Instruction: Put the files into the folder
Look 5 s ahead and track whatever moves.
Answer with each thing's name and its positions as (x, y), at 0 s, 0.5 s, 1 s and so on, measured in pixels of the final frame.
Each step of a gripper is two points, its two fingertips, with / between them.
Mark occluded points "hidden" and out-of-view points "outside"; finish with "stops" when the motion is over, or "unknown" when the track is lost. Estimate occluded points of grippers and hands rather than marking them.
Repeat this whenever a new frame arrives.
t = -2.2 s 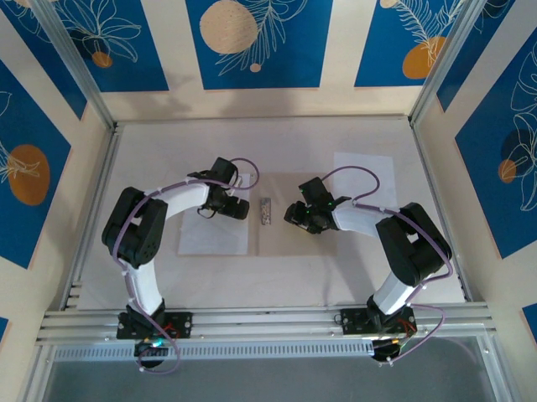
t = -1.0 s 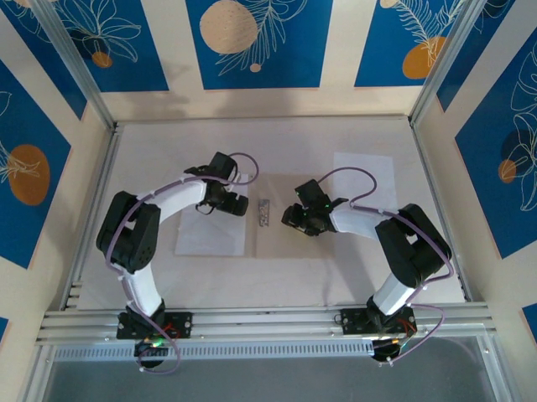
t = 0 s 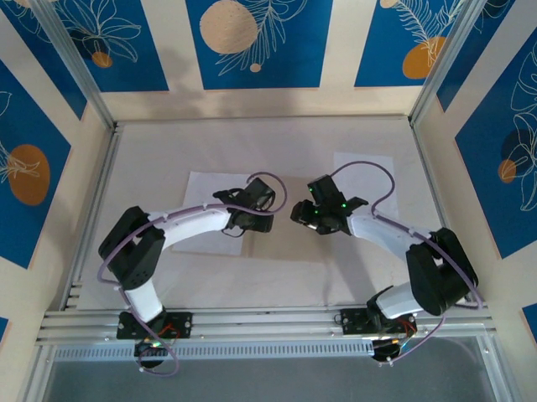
robot's left gripper: (249, 219)/(267, 222) (254, 226)/(262, 227) (258, 225)/(263, 226) (258, 226)/(264, 226) (259, 225)/(263, 225) (260, 225)/(262, 225) (260, 226)/(262, 226) (261, 226)/(262, 226) (263, 225)/(263, 225) (263, 223)/(263, 223) (258, 214)/(262, 215)
robot's right gripper: (296, 216)/(308, 221) (309, 229)/(322, 235) stops

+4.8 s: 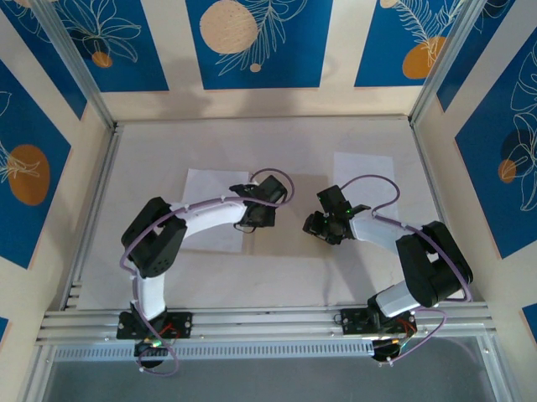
beige clip folder: (250, 213) (250, 213) (249, 213) (249, 213) (249, 212) (251, 210) (248, 210) (245, 210) (240, 210) (235, 210) (235, 210)
white paper sheet: (212, 210) (212, 210) (212, 210) (211, 210) (211, 210) (214, 207) (210, 207) (207, 208) (200, 209) (196, 210) (196, 210)
robot's left gripper: (262, 220)/(262, 220) (256, 207)/(264, 208) (248, 212)/(249, 212) (250, 220)/(250, 220) (256, 200)/(256, 200) (254, 196)/(255, 196) (237, 192)/(244, 191) (211, 217)/(217, 217) (194, 227)/(200, 226) (191, 221)/(198, 219) (196, 202)/(203, 200)
robot's right gripper: (308, 229)/(321, 235) (307, 228)/(320, 234) (307, 228)/(320, 234) (307, 228)/(320, 234) (307, 228)/(320, 233) (307, 228)/(320, 233) (307, 228)/(320, 233) (306, 229)/(319, 233) (293, 224)/(306, 228) (294, 223)/(307, 227) (340, 200)/(353, 208)

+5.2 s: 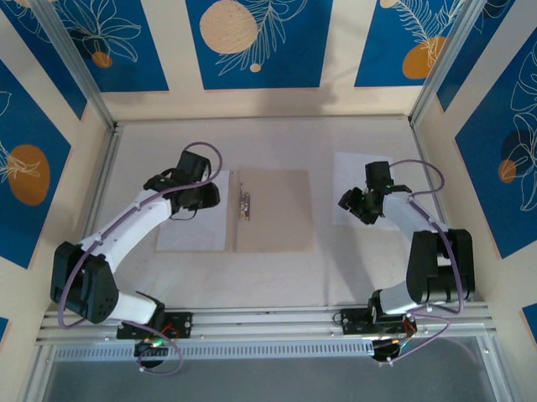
white paper sheet: (364, 191) (361, 192) (353, 195) stops
robot's left gripper: (208, 199)/(215, 198) (242, 209)/(249, 209) (258, 205)/(265, 205) (292, 193)/(305, 196) (310, 186)/(331, 190) (319, 186)/(341, 191) (321, 190)/(342, 194) (322, 193)/(343, 195) (321, 197)/(342, 199) (322, 198)/(343, 200) (321, 199)/(347, 200)
robot's right gripper: (343, 205)/(356, 214) (329, 215)/(341, 222) (322, 220)/(334, 227) (363, 194)/(374, 205) (387, 190)/(397, 204) (379, 192)/(389, 204) (374, 195)/(384, 206) (377, 197)/(389, 208) (372, 196)/(383, 207) (367, 195)/(376, 206) (361, 192)/(369, 203)

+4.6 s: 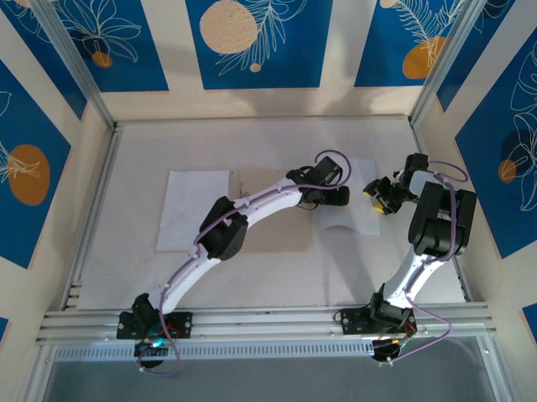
robot's right gripper: (365, 194)/(374, 205) (360, 191)/(368, 203) (365, 192)/(376, 202) (366, 199)/(377, 209) (358, 194)/(368, 204) (356, 195)/(366, 205) (364, 197)/(375, 206) (362, 199)/(373, 208) (354, 195)/(364, 205) (351, 193)/(360, 203) (348, 191)/(356, 202)

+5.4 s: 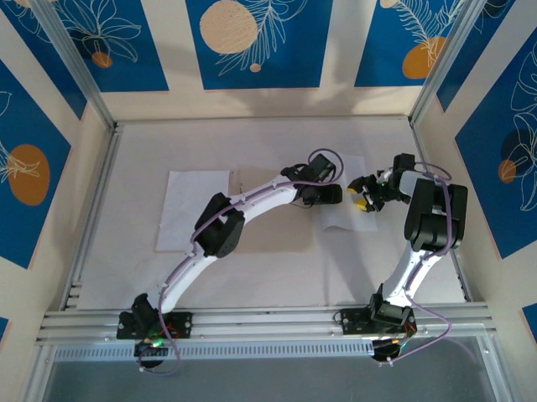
white paper sheet: (346, 191) (342, 192) (338, 193) (318, 196) (295, 200) (288, 201) (287, 199) (289, 196) (292, 193) stops
robot's left gripper: (321, 201)/(338, 200) (321, 204)/(333, 203) (318, 203)/(327, 201) (300, 199)/(308, 196) (278, 202)/(284, 198) (275, 197)/(280, 193) (275, 192)/(279, 187) (276, 190)/(280, 185) (277, 188)/(280, 183) (276, 189)/(279, 184) (270, 194)/(273, 189)
robot's right gripper: (348, 190)/(355, 202) (355, 180)/(360, 192) (354, 179)/(358, 192) (350, 178)/(350, 193) (336, 186)/(335, 202) (321, 196)/(321, 212) (313, 199)/(312, 215) (307, 194)/(305, 209) (308, 182)/(305, 194) (315, 176)/(311, 187) (317, 174)/(313, 185)

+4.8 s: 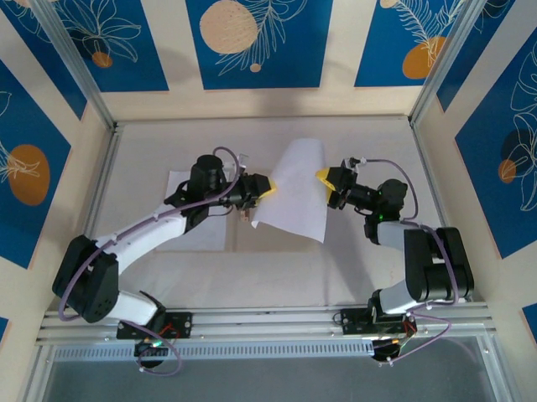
white paper sheet: (296, 191) (296, 195) (296, 198) (300, 199) (313, 199) (272, 185) (267, 198) (269, 206) (274, 206) stops
robot's left gripper: (273, 191)/(275, 187) (270, 195)/(273, 190) (271, 197)/(274, 193) (255, 198)/(263, 188) (231, 207)/(244, 196) (224, 212)/(238, 201) (217, 213)/(230, 201) stops
robot's right gripper: (317, 173)/(313, 185) (318, 175)/(314, 186) (316, 181)/(315, 185) (319, 181)/(319, 182) (315, 184)/(316, 185) (271, 174)/(271, 174) (277, 182)/(277, 182) (284, 194)/(284, 195) (289, 197)/(289, 197) stops

